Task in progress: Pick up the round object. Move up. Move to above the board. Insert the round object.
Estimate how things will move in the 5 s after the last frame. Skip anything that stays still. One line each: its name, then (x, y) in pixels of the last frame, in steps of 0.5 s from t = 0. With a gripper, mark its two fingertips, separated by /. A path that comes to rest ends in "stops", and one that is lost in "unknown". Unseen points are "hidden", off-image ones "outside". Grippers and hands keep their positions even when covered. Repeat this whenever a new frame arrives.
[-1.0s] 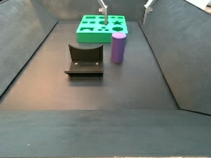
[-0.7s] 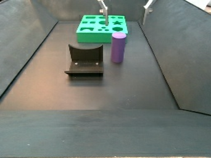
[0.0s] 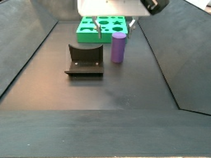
purple cylinder: (118, 47) (118, 47) (120, 48) (118, 47) (119, 39) (120, 29) (122, 13) hidden hidden hidden hidden
gripper: (102, 38)/(126, 38) (109, 44)/(131, 44) (114, 44)/(124, 44) (113, 42)/(123, 43) (113, 37)/(123, 37) (114, 26)/(125, 26) (116, 7)/(129, 7) outside outside outside outside

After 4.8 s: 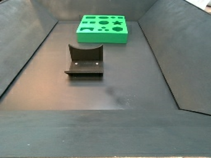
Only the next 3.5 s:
purple cylinder: hidden hidden hidden (106, 1) (104, 3) (104, 8) (104, 13) (104, 19)
gripper: outside outside outside outside outside (100, 3)/(108, 4) (101, 9)/(108, 10) (100, 16)/(108, 17)

